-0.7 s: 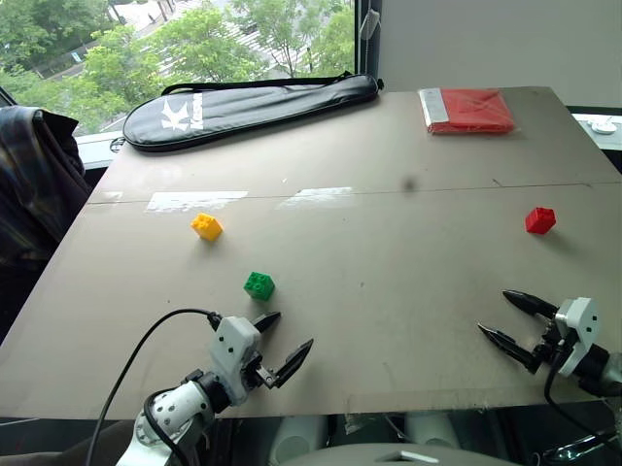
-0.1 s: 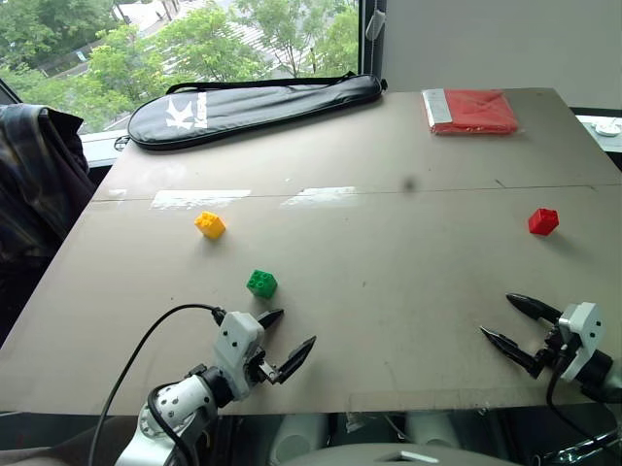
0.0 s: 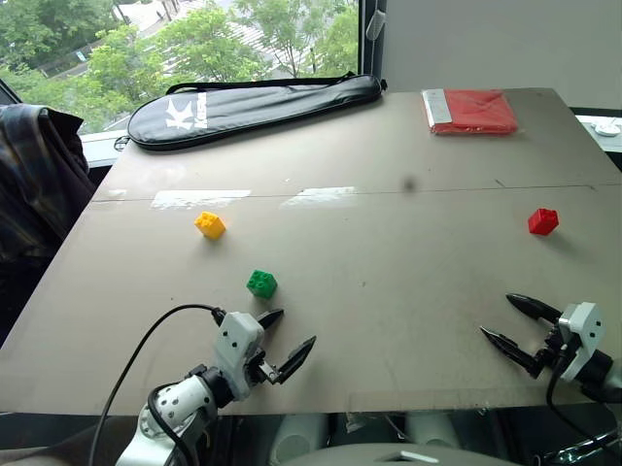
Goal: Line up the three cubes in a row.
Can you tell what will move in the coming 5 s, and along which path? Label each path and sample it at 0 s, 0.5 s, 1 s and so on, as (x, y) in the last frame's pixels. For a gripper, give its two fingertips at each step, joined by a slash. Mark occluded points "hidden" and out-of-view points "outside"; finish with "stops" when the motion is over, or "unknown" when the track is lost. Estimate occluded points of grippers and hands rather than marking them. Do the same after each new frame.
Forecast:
red cube: (542, 220) (542, 220) (542, 220) (539, 220) (502, 237) (448, 266) (439, 270) stops
green cube: (259, 284) (259, 284) (259, 284) (256, 284) (252, 284) (252, 284) (252, 284) hidden (252, 284) (256, 283) (293, 277)
yellow cube: (209, 225) (205, 225) (202, 225) (197, 226) (193, 226) (193, 226) (193, 226) (193, 226) (195, 224) (198, 220) (200, 220)
left gripper: (284, 310)/(316, 336) (306, 291)/(335, 325) (329, 272)/(355, 314) (340, 261)/(365, 307) (337, 262)/(361, 308) (330, 268)/(352, 313) (327, 271)/(346, 316) (310, 271)/(333, 310) (261, 276)/(298, 299) (235, 279)/(273, 290) (285, 273)/(307, 282)
right gripper: (505, 295)/(480, 326) (526, 263)/(498, 280) (546, 230)/(515, 235) (550, 216)/(521, 215) (514, 231)/(491, 235) (460, 258)/(436, 264) (455, 263)/(422, 267) (463, 259)/(419, 267) (460, 277)/(427, 309) (447, 311)/(434, 370) (453, 303)/(441, 361)

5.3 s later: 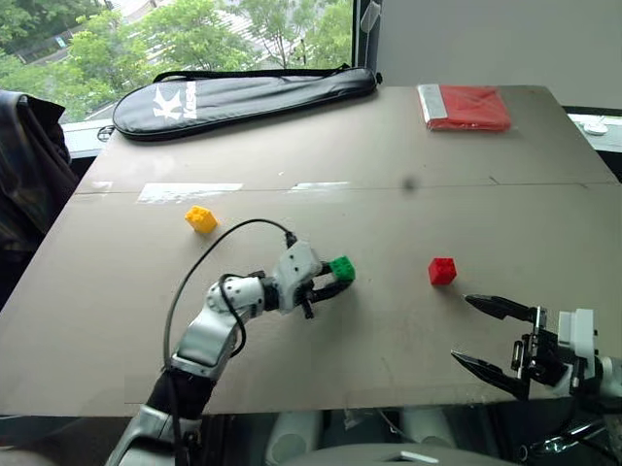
green cube: (341, 270) (388, 274) (397, 269) (396, 269) (395, 269) (395, 269) (395, 269) (395, 269) (395, 269) (394, 269) (389, 269)
yellow cube: (203, 218) (203, 218) (203, 218) (203, 218) (203, 218) (203, 218) (203, 218) (257, 240) (310, 261) (345, 270) (341, 269)
left gripper: (334, 264)/(353, 281) (384, 265)/(395, 286) (393, 258)/(404, 282) (322, 247)/(340, 268) (229, 235)/(262, 247) (185, 225)/(217, 230) (196, 218)/(219, 224) (251, 236)/(268, 249) (306, 254)/(317, 273) (342, 261)/(348, 286) (334, 262)/(338, 296)
right gripper: (464, 297)/(450, 351) (473, 295)/(454, 346) (478, 295)/(456, 344) (470, 286)/(450, 335) (459, 273)/(441, 324) (452, 267)/(435, 318) (448, 265)/(431, 317) (450, 272)/(431, 322) (453, 278)/(431, 328) (455, 282)/(433, 331) (461, 286)/(439, 333)

